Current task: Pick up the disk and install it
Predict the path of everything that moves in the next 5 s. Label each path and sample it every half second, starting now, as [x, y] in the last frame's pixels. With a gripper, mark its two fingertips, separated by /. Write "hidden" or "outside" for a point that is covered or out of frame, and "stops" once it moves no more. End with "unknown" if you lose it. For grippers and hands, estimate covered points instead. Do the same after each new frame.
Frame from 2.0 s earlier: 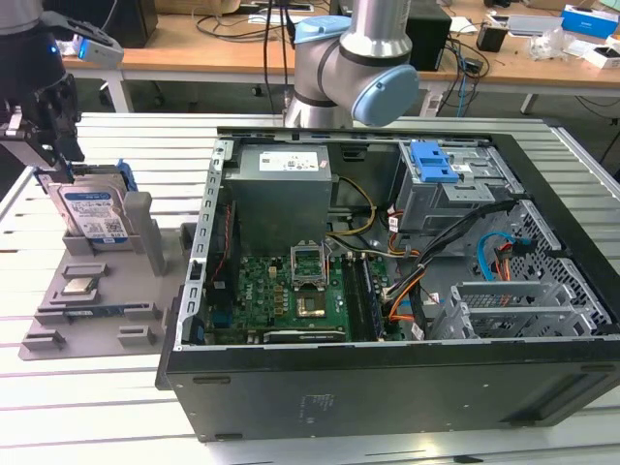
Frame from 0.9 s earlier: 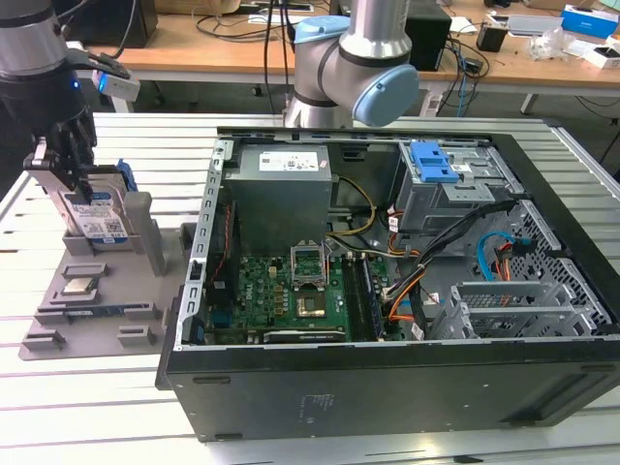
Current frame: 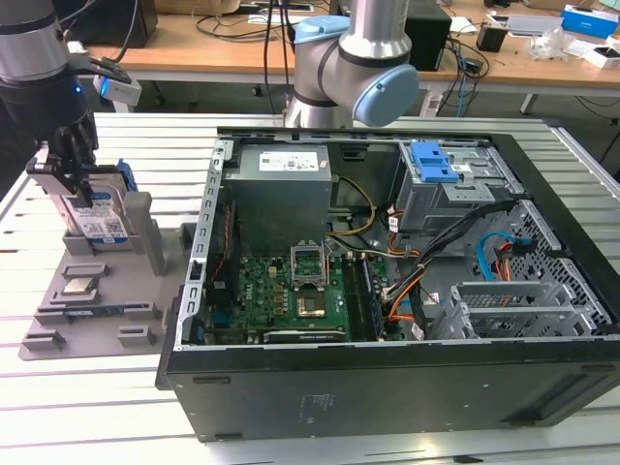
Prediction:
hard disk in blue caddy: [94, 206] [95, 205] [95, 204] [95, 204] [93, 200] [90, 196] [88, 192] [86, 187] [84, 182] [82, 178] [80, 174]
black robot gripper: [81, 206]/[91, 185] [83, 204]/[90, 190] [84, 203]/[90, 192] [84, 203]/[90, 192] [82, 199]/[87, 187] [79, 194]/[85, 183] [77, 190]/[82, 178] [74, 185]/[80, 173] [72, 179]/[78, 168] [70, 175]/[76, 163] [69, 171]/[75, 160]

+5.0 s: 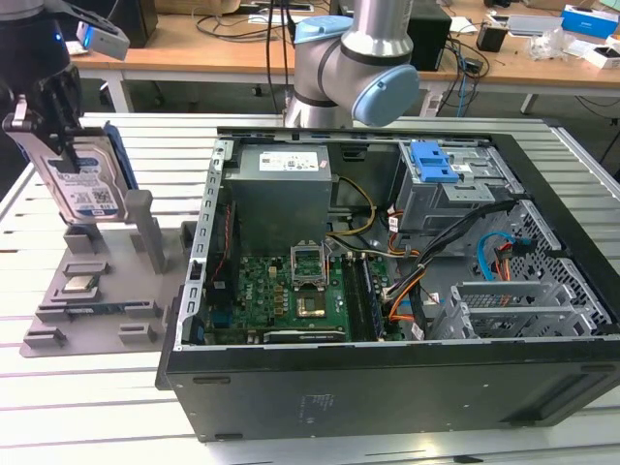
hard disk in blue caddy: [80, 174] [79, 172] [78, 169] [77, 166] [75, 161] [73, 156] [72, 151] [70, 146] [68, 141] [66, 136] [63, 130]
black robot gripper: [69, 171]/[75, 160] [67, 169]/[73, 157] [66, 165]/[72, 153] [64, 161]/[70, 149] [62, 156]/[67, 144] [59, 150]/[65, 139] [57, 145]/[63, 134] [54, 140]/[60, 128] [52, 134]/[58, 122] [49, 128]/[55, 117] [46, 123]/[53, 111]

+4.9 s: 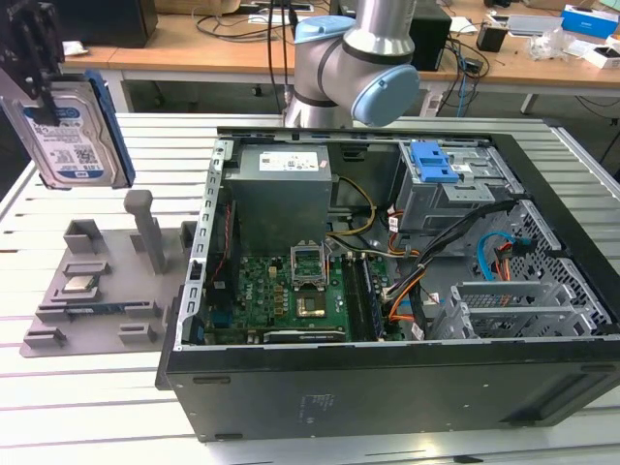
hard disk in blue caddy: [64, 132] [61, 124] [59, 117] [56, 109] [52, 100] [49, 91] [46, 83] [43, 75] [39, 67] [36, 58] [31, 47]
black robot gripper: [46, 124]/[53, 112] [43, 117]/[50, 105] [40, 109]/[47, 98] [37, 102]/[44, 91] [32, 92]/[39, 81] [27, 82]/[35, 72] [23, 74]/[31, 63] [18, 64]/[26, 54] [14, 54]/[22, 45] [10, 45]/[17, 35] [3, 32]/[12, 23]

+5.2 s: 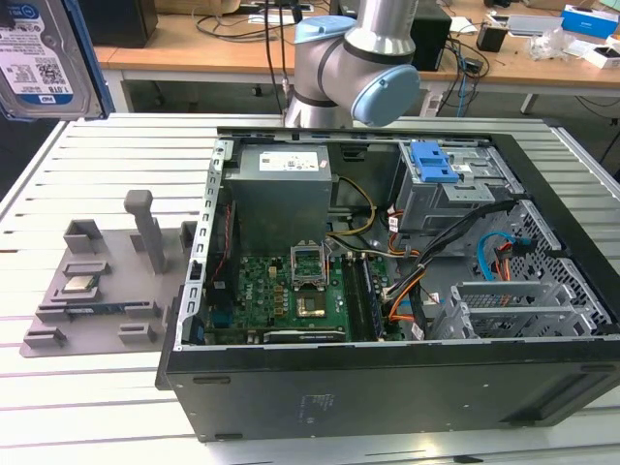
hard disk in blue caddy: [29, 43] [32, 41] [41, 41] [58, 41] [75, 42] [92, 43] [113, 43] [135, 43] [157, 44] [178, 44] [200, 45]
black robot gripper: [1, 27]/[10, 18] [5, 25]/[13, 17] [15, 24]/[23, 16] [35, 25]/[43, 16] [55, 26]/[62, 17] [75, 26]/[81, 17] [97, 27]/[103, 18] [120, 27]/[126, 19] [143, 28]/[148, 19] [166, 29]/[170, 20] [189, 29]/[192, 21]

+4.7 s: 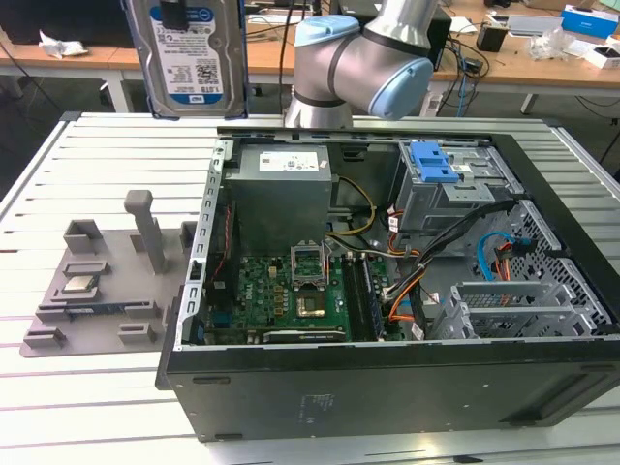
hard disk in blue caddy: [187, 45] [208, 45] [230, 45] [251, 46] [272, 46] [294, 47] [316, 47] [331, 49] [341, 51] [352, 53] [362, 55]
black robot gripper: [175, 29]/[179, 20] [198, 30]/[201, 21] [220, 30]/[222, 21] [242, 30]/[244, 22] [264, 31]/[266, 22] [288, 32]/[288, 23] [312, 33]/[312, 24] [328, 34]/[328, 25] [338, 36]/[338, 27] [349, 38]/[347, 28] [359, 40]/[357, 30]

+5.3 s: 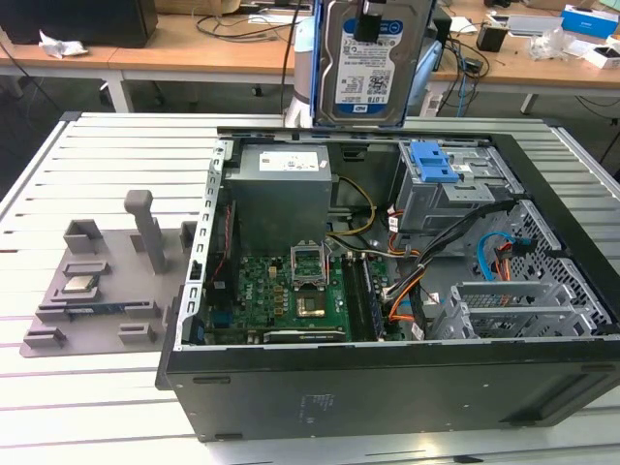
hard disk in blue caddy: [368, 56] [370, 62] [373, 67] [375, 73] [377, 78] [379, 83] [381, 88] [383, 93] [385, 97] [387, 102] [388, 105]
black robot gripper: [365, 41]/[363, 31] [367, 46]/[365, 36] [369, 52]/[367, 41] [371, 57]/[369, 46] [373, 64]/[371, 52] [375, 70]/[374, 58] [378, 76]/[375, 63] [380, 82]/[377, 69] [382, 87]/[379, 74] [384, 93]/[381, 79] [386, 96]/[383, 82]

